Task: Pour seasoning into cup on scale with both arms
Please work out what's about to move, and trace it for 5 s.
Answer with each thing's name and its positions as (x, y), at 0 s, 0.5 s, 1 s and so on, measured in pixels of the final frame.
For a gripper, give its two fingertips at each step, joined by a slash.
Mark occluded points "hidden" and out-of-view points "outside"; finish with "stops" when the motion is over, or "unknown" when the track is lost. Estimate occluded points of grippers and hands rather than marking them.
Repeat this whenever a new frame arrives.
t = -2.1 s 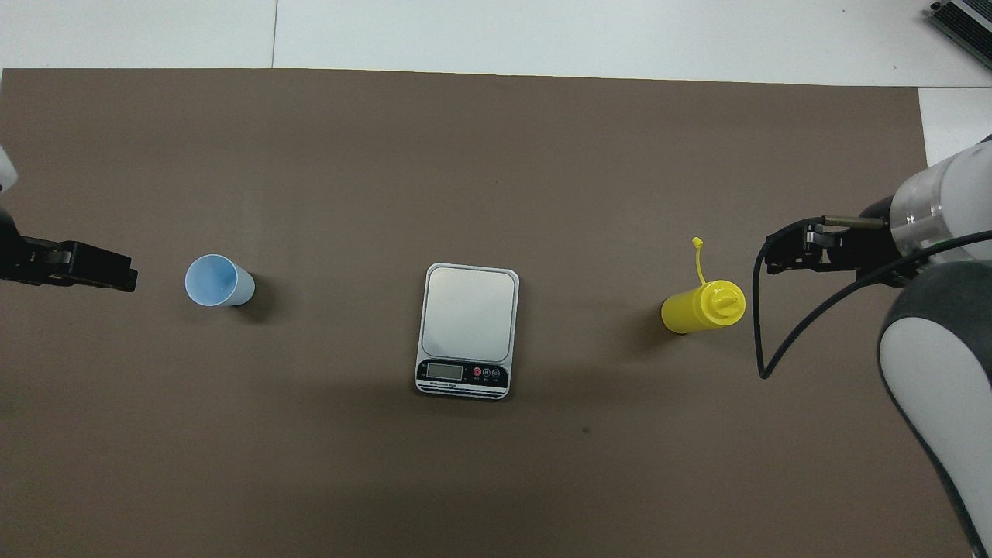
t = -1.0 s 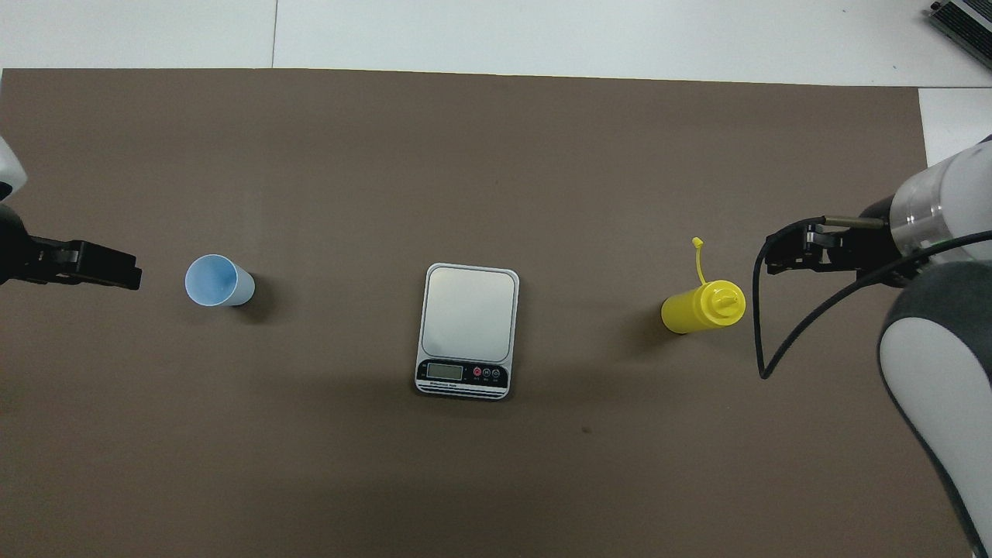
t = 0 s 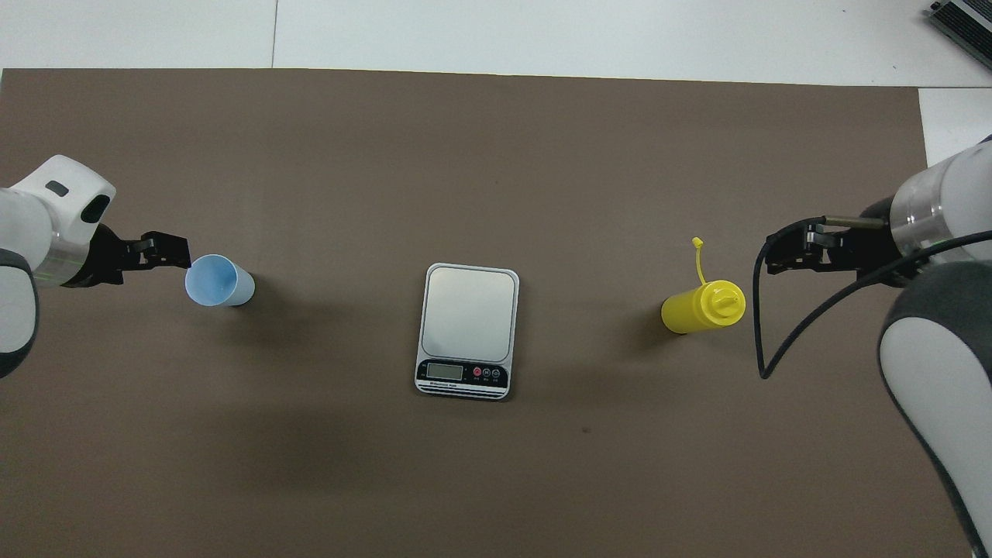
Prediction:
blue plastic cup: (220, 281) (220, 281) (220, 281) (229, 267) (287, 241) (395, 262) (458, 284) (468, 291) stops
robot's left gripper: (197, 269)/(139, 288) (218, 277)/(164, 297) (214, 285)/(196, 291) (192, 265)/(190, 265) (268, 244)/(266, 244) (386, 271)/(384, 272) (443, 292)/(441, 292) (443, 292)/(438, 293) (447, 276)/(395, 286) (339, 255)/(269, 262) (212, 264)/(132, 257)
robot's right gripper: (857, 276)/(774, 265) (857, 276)/(774, 265) (857, 276)/(774, 265) (857, 276)/(774, 265) (857, 276)/(774, 265) (864, 276)/(781, 263) (863, 269)/(781, 257) (879, 257)/(798, 238) (865, 269)/(795, 227) (834, 279)/(787, 220) (798, 283)/(767, 223)

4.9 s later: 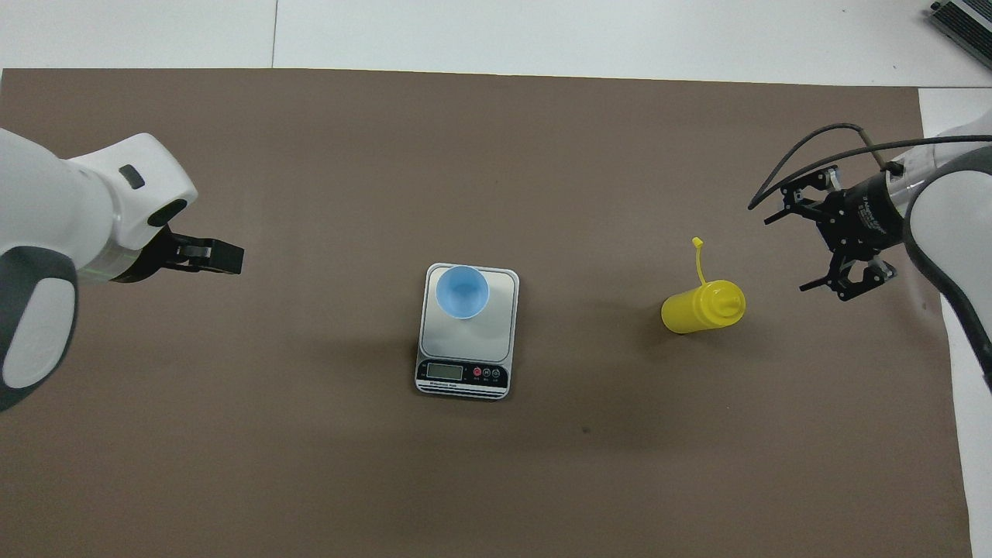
yellow squeeze bottle: (704, 307) (704, 307) (704, 307) (704, 307) (699, 305) (689, 300) (622, 284) (565, 249) (553, 207) (541, 187) (537, 184)
robot's left gripper: (230, 261)/(152, 255) (156, 262)/(67, 257) (148, 266)/(61, 259) (127, 268)/(39, 259) stops
robot's right gripper: (804, 284)/(770, 224) (770, 281)/(749, 225) (742, 307)/(724, 252) (723, 335)/(704, 280) (702, 335)/(688, 287) (665, 312)/(660, 276) (607, 301)/(610, 268) (573, 269)/(577, 234) (568, 215)/(565, 178) (552, 200)/(538, 168) (532, 205)/(510, 180)

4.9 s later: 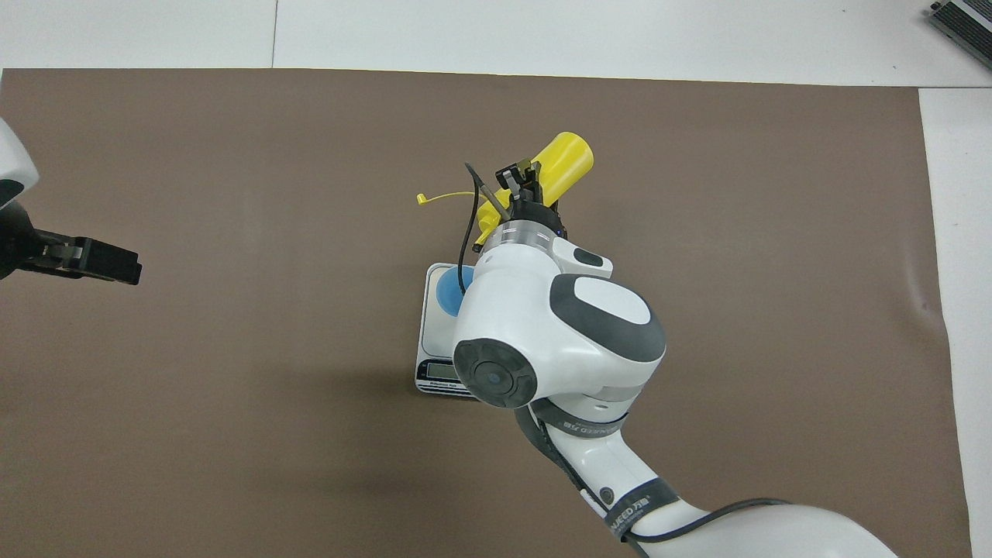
yellow squeeze bottle: (539, 183) (523, 192) (527, 193) (540, 190) (544, 191) (544, 192) (540, 202) (556, 221) (606, 246) (644, 271) (662, 287)
robot's right gripper: (534, 202)/(514, 175) (534, 204)/(509, 181) (539, 204)/(513, 182) (552, 200)/(524, 178) (558, 202)/(531, 179) (549, 213)/(524, 189) (550, 214)/(526, 189) (567, 238)/(554, 205) (608, 264)/(603, 227) (658, 291)/(648, 256) (690, 316)/(676, 283)

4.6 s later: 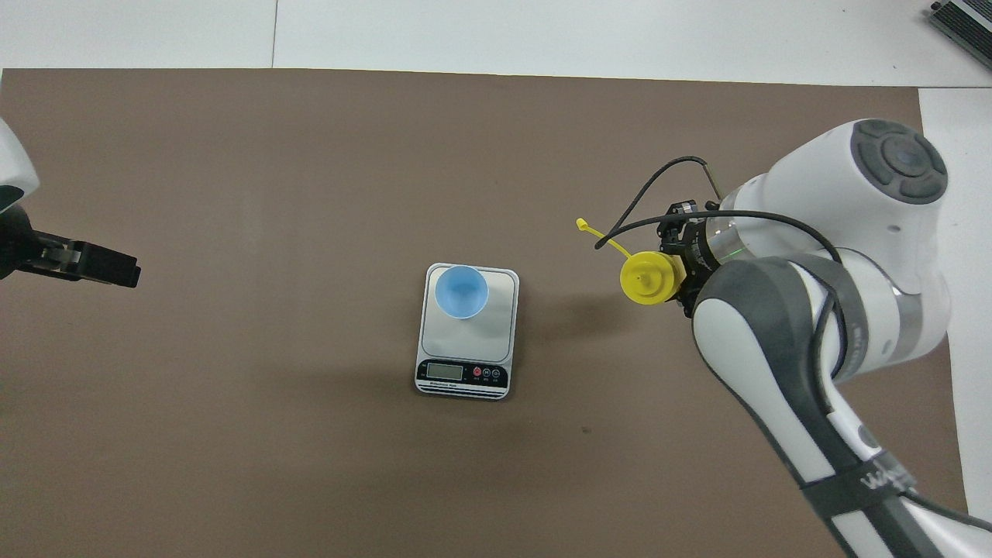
yellow squeeze bottle: (654, 277) (665, 290) (676, 302) (670, 308) stops
robot's right gripper: (668, 295)/(656, 260) (686, 321)/(672, 288) (675, 321)/(665, 290) (674, 330)/(662, 281) (722, 326)/(700, 266) (770, 307)/(717, 268) (797, 278)/(727, 258) (810, 262)/(733, 250) (854, 248)/(774, 237) (841, 259)/(761, 250) (848, 267)/(768, 257)

